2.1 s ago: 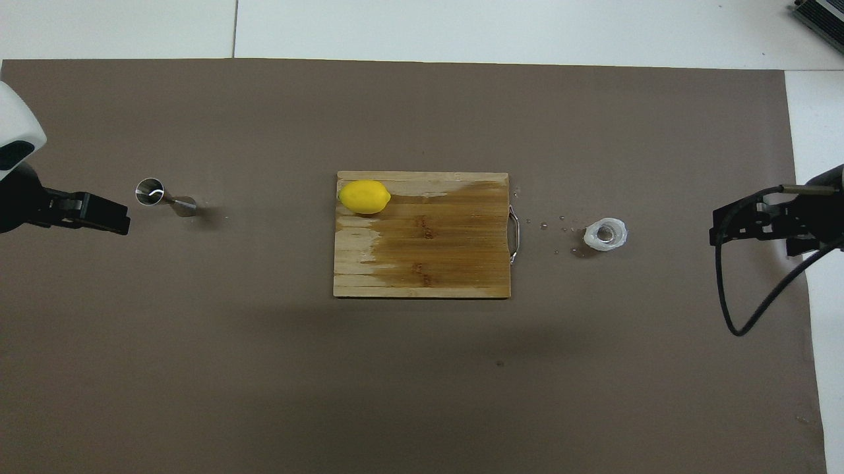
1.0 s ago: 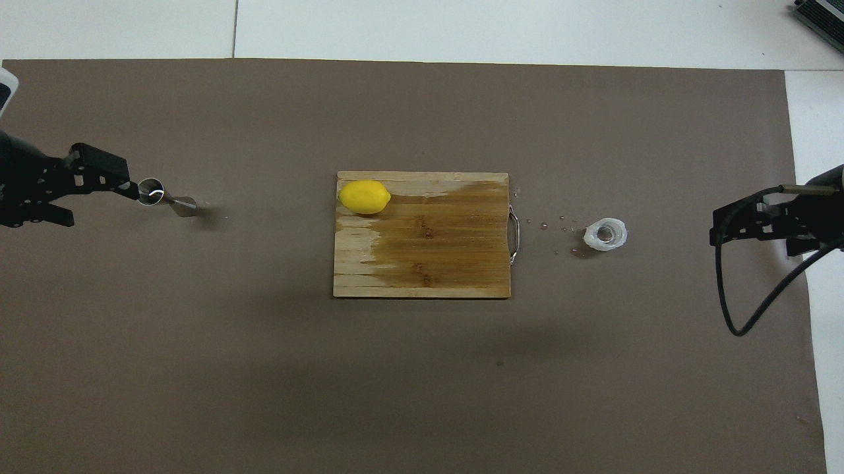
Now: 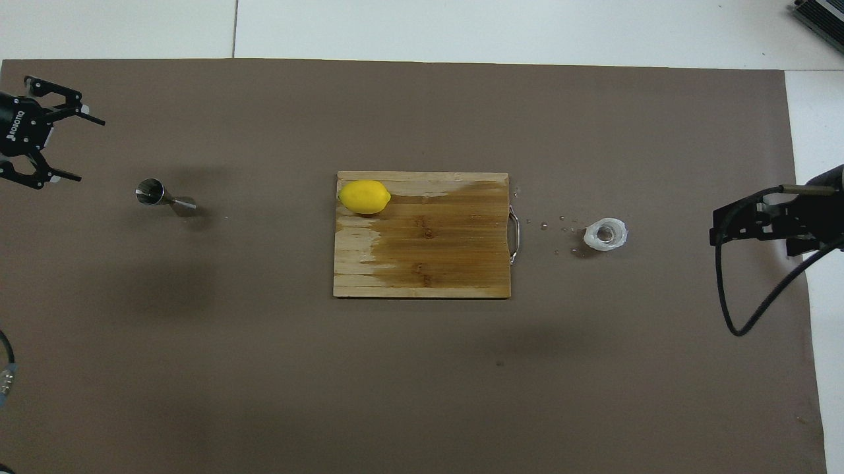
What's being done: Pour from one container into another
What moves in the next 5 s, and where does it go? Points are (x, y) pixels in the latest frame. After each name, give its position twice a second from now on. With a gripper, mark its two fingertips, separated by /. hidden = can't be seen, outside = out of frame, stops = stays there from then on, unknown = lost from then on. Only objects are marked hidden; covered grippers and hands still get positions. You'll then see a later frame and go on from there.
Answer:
steel jigger: (166, 199) (166, 199) (166, 199) (166, 199) (166, 199) (166, 203) (170, 194) (234, 178) (338, 180) (410, 196) (434, 205)
robot's left gripper: (83, 120)/(61, 173) (95, 132)/(92, 183) (118, 170)/(120, 216) (159, 182)/(165, 227) (160, 185)/(167, 230) (168, 198)/(170, 210) (172, 189)/(174, 200) (249, 171)/(250, 184) (362, 176)/(363, 190) (421, 192)/(423, 205) (434, 201)/(438, 212)

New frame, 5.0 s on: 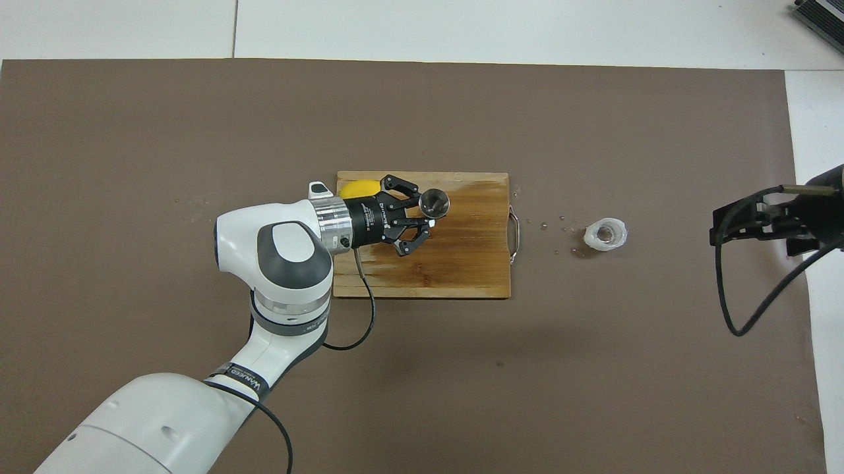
steel jigger: (434, 205) (430, 209) (428, 215) (417, 222) stops
robot's left gripper: (434, 201)/(438, 212) (430, 205)/(434, 216) (425, 211)/(429, 222) (413, 197)/(428, 235) (396, 185)/(410, 232) (366, 178)/(372, 229) (329, 165)/(319, 214) (275, 156)/(244, 196) (212, 179)/(166, 203) (141, 195)/(83, 200) (91, 186)/(18, 185)
robot's right gripper: (784, 247)/(713, 238) (784, 247)/(713, 238) (784, 247)/(713, 238) (784, 247)/(713, 238) (784, 247)/(713, 238) (784, 247)/(713, 238) (785, 247)/(714, 241) (761, 219)/(717, 255) (705, 195)/(696, 242) (640, 189)/(639, 235) (608, 207)/(609, 251)

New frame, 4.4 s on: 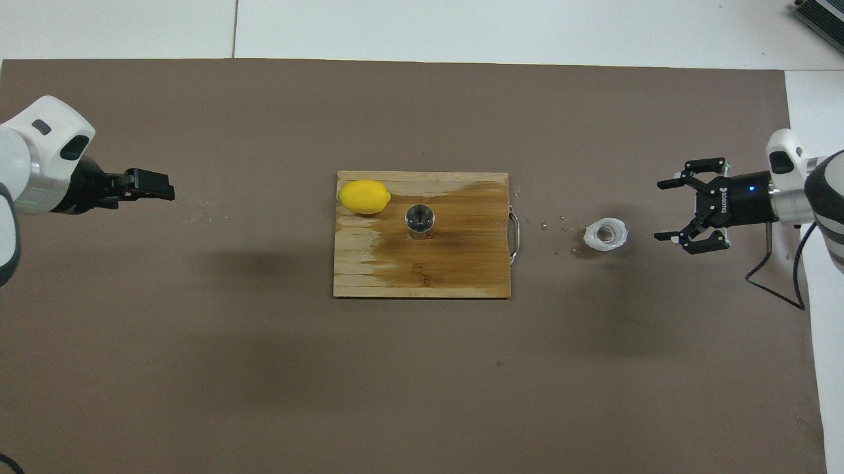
small clear cup: (605, 234) (605, 234) (605, 233) (605, 232) (591, 222) (536, 190) (481, 197) (456, 208) hidden hidden hidden
robot's left gripper: (157, 192)/(102, 200) (102, 186)/(31, 186) (98, 205)/(22, 202) (115, 225)/(40, 220) stops
robot's right gripper: (653, 187)/(651, 234) (612, 203)/(613, 247) (595, 214)/(598, 257) (588, 217)/(589, 244) (579, 215)/(580, 238) (528, 178)/(525, 203) (463, 190)/(459, 217) (460, 198)/(458, 226) (456, 194)/(455, 222) stops

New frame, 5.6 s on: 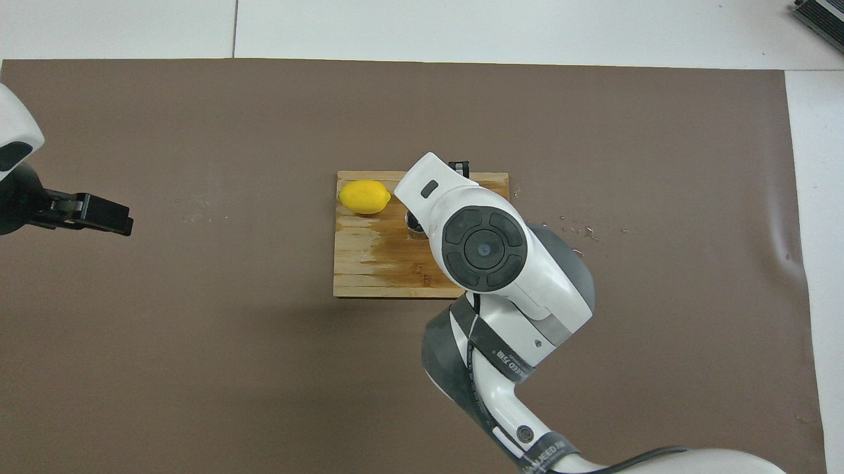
small clear cup: hidden hidden hidden hidden hidden (441, 189) (515, 167) (587, 197) (606, 226) stops
robot's right gripper: (453, 189)/(454, 218) (448, 192)/(450, 220) (444, 194)/(447, 222) (445, 194)/(448, 223) (449, 187)/(449, 216) (446, 173)/(442, 203) (508, 158)/(502, 185) (572, 187)/(570, 213) (594, 218)/(595, 242) (590, 211)/(591, 250) (609, 201)/(607, 249)

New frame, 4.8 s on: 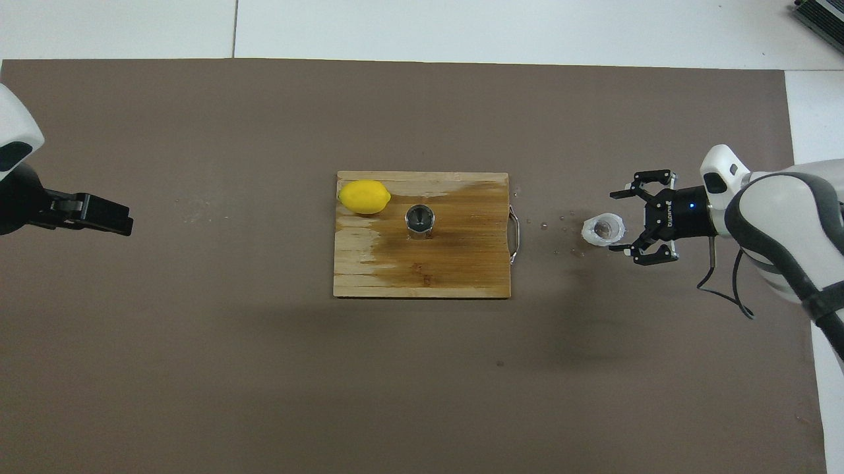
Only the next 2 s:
robot's right gripper: (606, 198)/(606, 246) (608, 212)/(595, 255) (608, 230)/(569, 258) (668, 232)/(609, 231) (752, 234)/(682, 226)

